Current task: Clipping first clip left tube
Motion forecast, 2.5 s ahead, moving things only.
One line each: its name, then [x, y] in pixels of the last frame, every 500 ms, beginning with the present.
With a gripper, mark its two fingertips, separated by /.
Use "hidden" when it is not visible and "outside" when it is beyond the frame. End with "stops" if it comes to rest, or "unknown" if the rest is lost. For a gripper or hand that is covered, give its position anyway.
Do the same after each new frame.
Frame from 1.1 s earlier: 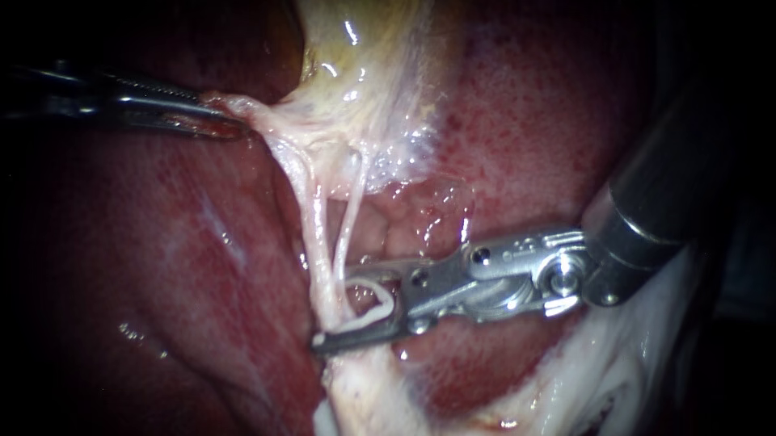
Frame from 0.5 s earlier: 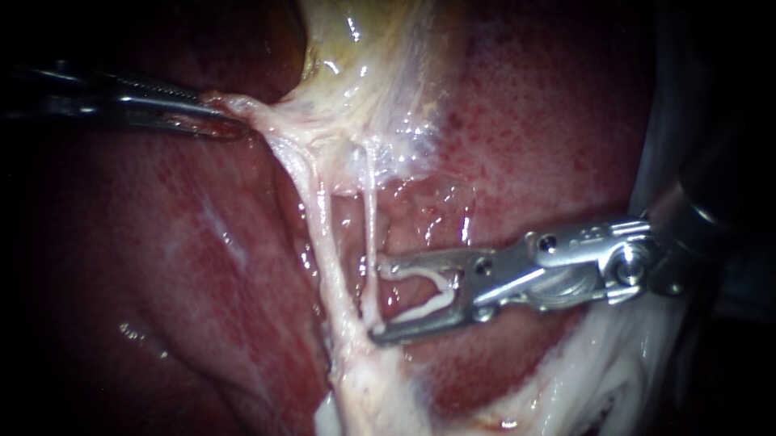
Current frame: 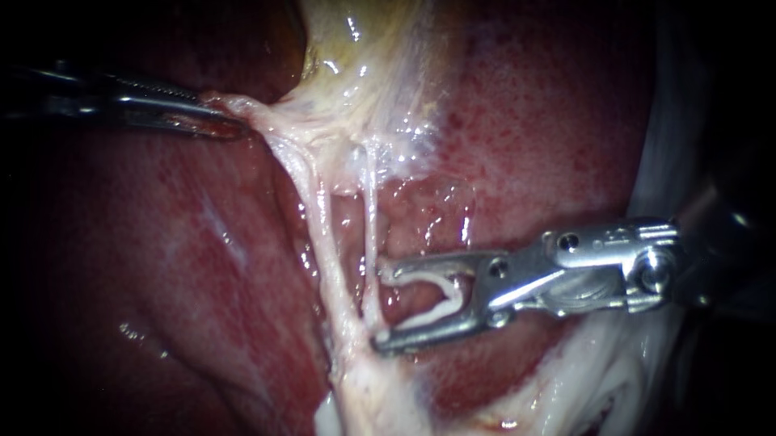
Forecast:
white surgical clip: [426, 303] [394, 320] [389, 303] [374, 300] [344, 316] [325, 348]
thick pale tube: [324, 247] [324, 247] [324, 247] [323, 248] [321, 249] [310, 260]
thin pale tube: [371, 235] [371, 235] [373, 235] [374, 236] [371, 237] [359, 248]
right gripper: [381, 271]/[375, 345] [352, 292]/[347, 360] [349, 275]/[341, 341] [333, 274]/[324, 336] [297, 296]/[292, 351] [275, 326]/[270, 392]

